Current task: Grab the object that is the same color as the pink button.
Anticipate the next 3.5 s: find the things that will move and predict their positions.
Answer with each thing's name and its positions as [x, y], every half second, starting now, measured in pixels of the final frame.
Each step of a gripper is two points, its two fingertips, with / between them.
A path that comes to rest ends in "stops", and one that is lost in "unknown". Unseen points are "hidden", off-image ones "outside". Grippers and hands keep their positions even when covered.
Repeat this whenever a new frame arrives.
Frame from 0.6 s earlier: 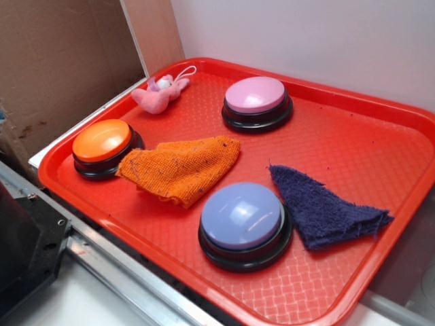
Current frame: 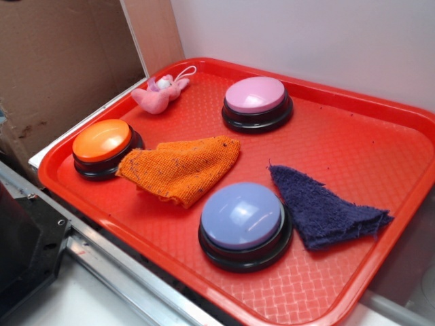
pink plush toy: [160, 94] [160, 94] [160, 94] [160, 94] [163, 95] [166, 98] [150, 85] [134, 56]
robot's right gripper: outside outside [117, 4]/[147, 6] [134, 64]/[162, 74] [153, 91]/[181, 104] [158, 108]/[176, 117] [149, 100]/[166, 107] [119, 52]/[138, 56]

